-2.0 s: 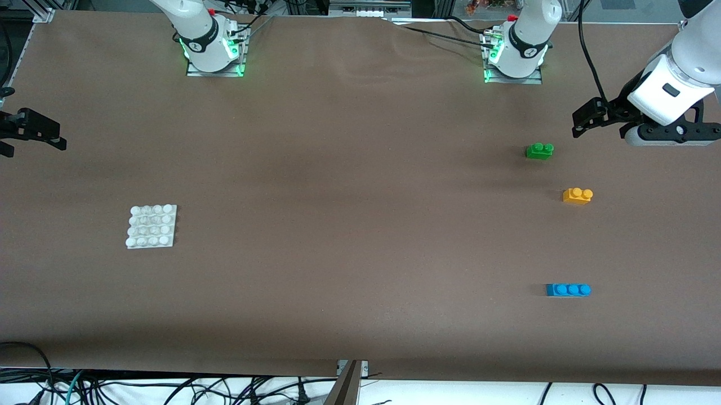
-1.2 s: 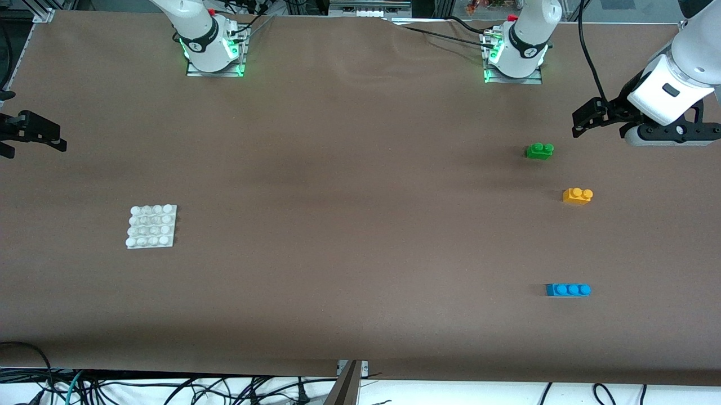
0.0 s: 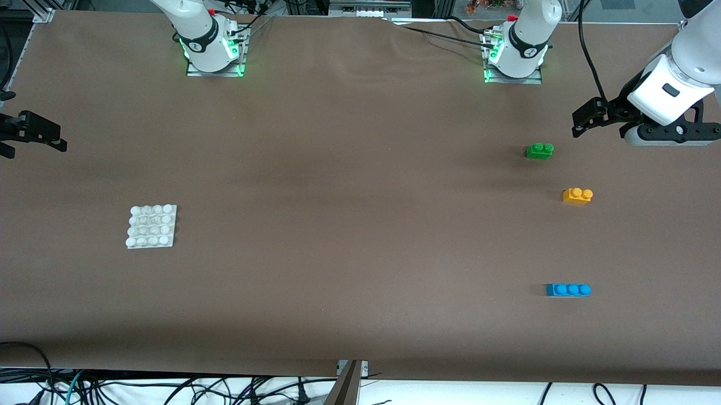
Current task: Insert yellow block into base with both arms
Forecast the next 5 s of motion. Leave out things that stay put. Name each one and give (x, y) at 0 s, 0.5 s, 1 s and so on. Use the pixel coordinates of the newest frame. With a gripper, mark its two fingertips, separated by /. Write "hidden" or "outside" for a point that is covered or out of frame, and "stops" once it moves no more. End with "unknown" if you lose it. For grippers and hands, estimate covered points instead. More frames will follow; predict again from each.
white studded base plate: (152, 226) (152, 226) (152, 226) (152, 226) (152, 226) (152, 226) (152, 226) (152, 226) (152, 226) (152, 226) (167, 228)
robot's right gripper: (15, 153)/(63, 147) (16, 154)/(64, 148) (16, 154)/(64, 148) (25, 159)/(71, 153) (41, 179)/(83, 175) (80, 216)/(115, 213) (100, 225)/(133, 222) (111, 232)/(142, 229) (120, 234)/(151, 230) (126, 232)/(156, 228) (128, 232)/(157, 228)

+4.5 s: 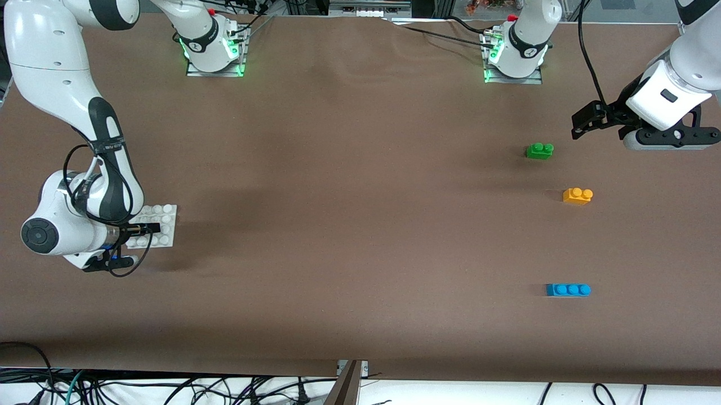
white studded base plate: (152, 226) (167, 228) (181, 230) (212, 229) (260, 224) (304, 217) (342, 207) (361, 202) (365, 200) stops
robot's right gripper: (126, 232)/(156, 228) (128, 232)/(157, 228) (146, 234)/(175, 231) (189, 237)/(219, 234) (240, 228)/(270, 227) (285, 218)/(314, 218) (319, 212)/(348, 212) (344, 203)/(373, 203) (345, 204)/(374, 202) (351, 205)/(381, 202) (312, 228)/(346, 221)

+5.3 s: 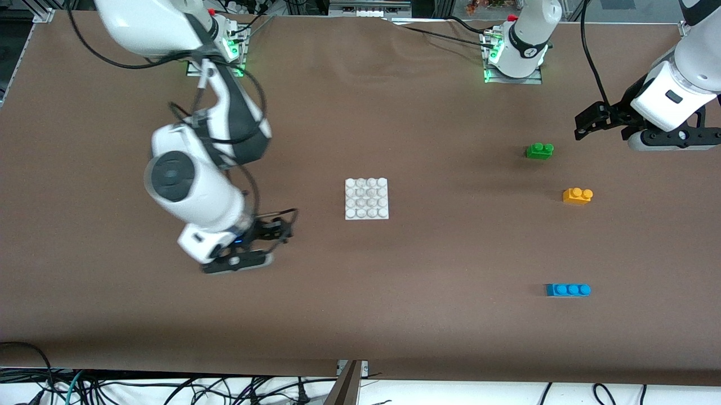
robot's left gripper: (578, 135)/(621, 135) (578, 136)/(621, 135) (579, 136)/(622, 135) (586, 137)/(628, 135) (586, 141)/(628, 139) (585, 178)/(624, 177) (591, 206)/(626, 208) (579, 208)/(609, 211) (567, 202)/(596, 204) (564, 197)/(592, 199) (564, 195)/(590, 197)
robot's right gripper: (246, 246)/(283, 240) (170, 244)/(211, 242) (53, 196)/(97, 203) (11, 158)/(58, 163) stops

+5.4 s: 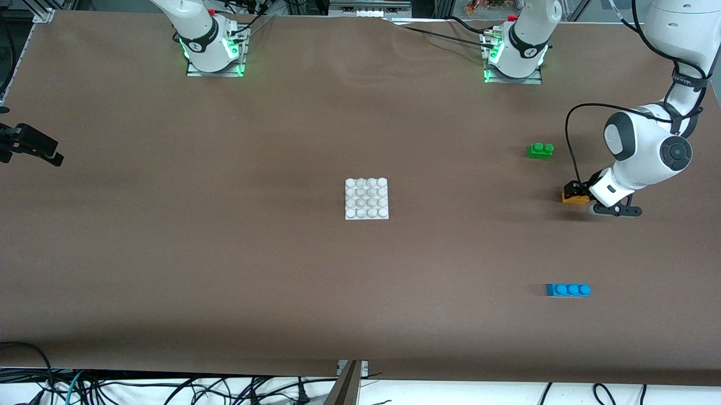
yellow block: (577, 196) (566, 199) (517, 198) (432, 192) (378, 189) (367, 189) hidden hidden hidden hidden hidden
robot's left gripper: (567, 196)/(587, 197) (573, 198)/(594, 199) (504, 198)/(527, 199) (424, 192)/(446, 192) (369, 186)/(390, 184) (359, 186)/(380, 184) (357, 185)/(377, 183) (356, 189)/(377, 187) (357, 190)/(377, 188) (358, 191)/(378, 189) (365, 188)/(397, 183)

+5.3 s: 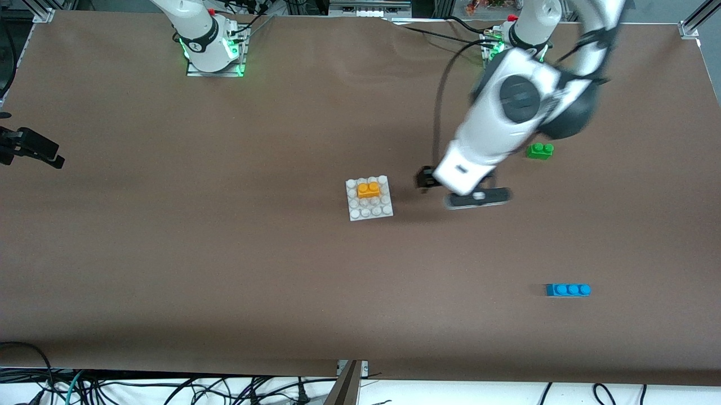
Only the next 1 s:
robot's left gripper: (424, 188)/(460, 185) (546, 145)/(587, 145) (575, 139)/(617, 139)

